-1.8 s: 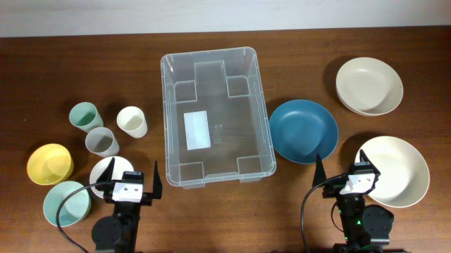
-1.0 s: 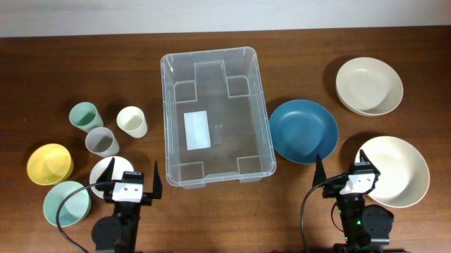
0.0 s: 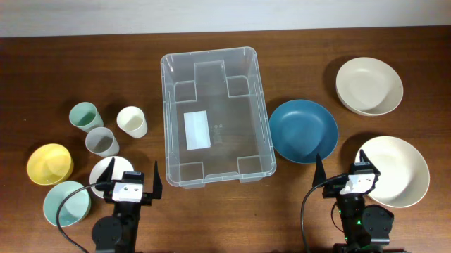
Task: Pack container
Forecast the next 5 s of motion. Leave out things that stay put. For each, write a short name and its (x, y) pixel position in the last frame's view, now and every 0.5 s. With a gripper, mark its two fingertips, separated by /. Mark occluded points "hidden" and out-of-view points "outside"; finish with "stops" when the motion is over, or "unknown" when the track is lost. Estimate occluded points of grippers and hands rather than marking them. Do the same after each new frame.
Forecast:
blue bowl: (304, 131) (304, 131) (304, 131) (304, 131) (304, 131) (304, 131) (304, 131) (303, 131) (303, 128) (312, 108) (308, 95)
robot's left gripper: (115, 159)/(155, 162) (115, 159)/(155, 162) (115, 159)/(155, 162) (114, 158)/(155, 161) (103, 153)/(146, 153) (106, 136)/(148, 137) (116, 140)/(155, 140) stops
robot's right gripper: (319, 155)/(357, 151) (319, 155)/(357, 151) (319, 155)/(357, 151) (317, 155)/(355, 151) (323, 147)/(362, 145) (321, 126)/(358, 127) (319, 122)/(350, 128) (309, 128)/(332, 132) (317, 131)/(323, 132) (321, 131)/(321, 131) (355, 93)/(355, 93)

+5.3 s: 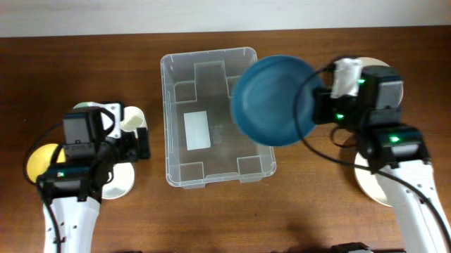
blue bowl: (277, 100) (216, 96) (216, 108) (223, 109) stops
large cream bowl: (369, 86) (369, 86) (369, 86) (369, 86) (369, 86) (369, 86) (374, 83) (382, 78) (306, 56) (243, 85) (226, 102)
robot's left gripper: (108, 140)/(147, 135) (105, 139)/(145, 133) (105, 140)/(145, 134) (105, 141)/(145, 135) (105, 141)/(145, 135) (105, 141)/(145, 135) (105, 141)/(145, 135) (105, 141)/(145, 135) (105, 141)/(145, 135) (104, 141)/(144, 135) (60, 157)/(99, 136)
robot's right gripper: (312, 90)/(312, 90) (245, 79)/(245, 79) (234, 92)/(244, 86) (257, 64)/(295, 52) (333, 82)/(371, 80) (330, 98)/(362, 92) (342, 94)/(351, 90) (348, 92)/(348, 92) (275, 69)/(275, 69) (220, 121)/(220, 121) (215, 136)/(218, 121)

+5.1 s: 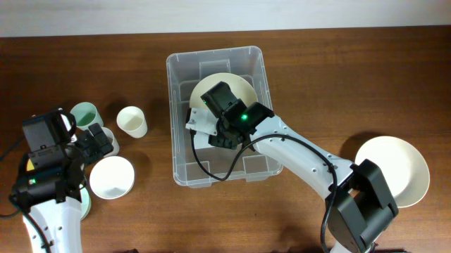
large cream bowl: (392, 171) (392, 171) (392, 171) (392, 171) (393, 168) (395, 162) (301, 97) (293, 81) (296, 70) (290, 64) (290, 64)
robot's right gripper: (215, 137)/(218, 120) (301, 89)/(336, 87) (368, 120)/(398, 143) (356, 133)/(383, 154) (364, 147)/(373, 153) (362, 138)/(362, 138) (257, 96)/(266, 86) (224, 113)/(224, 113) (228, 109)/(228, 109) (228, 108)/(228, 108) (251, 85)/(253, 84)

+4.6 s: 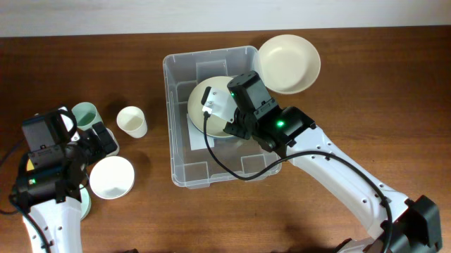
large cream bowl: (289, 64) (290, 64) (290, 64) (290, 64) (290, 64) (289, 65) (287, 65) (296, 55) (304, 41) (252, 71) (222, 94)
robot's right gripper: (228, 108)/(228, 108) (270, 69)/(276, 66) (335, 22)/(378, 24) (302, 43)/(332, 50) (296, 60)/(323, 68) (300, 71)/(318, 77) (309, 78)/(309, 78) (314, 68)/(314, 68) (326, 53)/(326, 53) (272, 65)/(272, 65) (250, 80)/(250, 80)

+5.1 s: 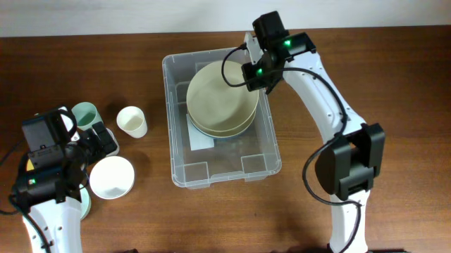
large cream bowl: (223, 96) (222, 105) (222, 105) (214, 105) stops
clear plastic bin: (221, 117) (221, 117) (221, 117) (204, 117) (204, 117) (204, 117) (204, 117) (204, 117) (208, 118) (211, 118) (211, 118)
robot's left gripper: (67, 153)/(105, 134) (67, 153)/(105, 134) (67, 153)/(105, 134) (67, 153)/(105, 134) (67, 153)/(105, 134) (67, 153)/(105, 133) (67, 153)/(105, 133) (67, 153)/(105, 133) (67, 153)/(105, 133) (67, 153)/(105, 133) (38, 140)/(82, 119)
robot's right gripper: (250, 82)/(250, 82) (278, 58)/(294, 55) (299, 133)/(302, 133) (267, 151)/(269, 150) (280, 87)/(280, 87) (244, 124)/(244, 124) (250, 140)/(250, 140) (248, 141)/(248, 141) (249, 147)/(249, 147) (245, 128)/(245, 128) (201, 109)/(201, 109)

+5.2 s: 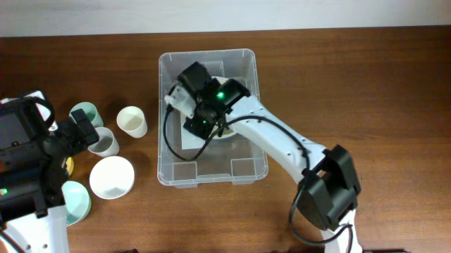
green cup: (86, 117) (86, 117) (86, 117) (86, 117) (86, 117) (86, 117) (86, 117) hidden (86, 117) (85, 106) (84, 79)
robot's left gripper: (39, 141)/(83, 120) (39, 141)/(83, 120) (39, 141)/(83, 120) (40, 143)/(84, 122) (40, 143)/(84, 122) (49, 141)/(92, 122) (59, 132)/(99, 115) (54, 126)/(94, 109) (47, 126)/(82, 111) (76, 124)/(83, 120) (72, 96)/(72, 96)
robot's right gripper: (193, 123)/(193, 123) (194, 129)/(194, 129) (195, 131)/(195, 131) (197, 136)/(198, 135) (188, 99)/(199, 86) (286, 52)/(324, 52) (340, 85)/(386, 94) (316, 156)/(353, 163) stops

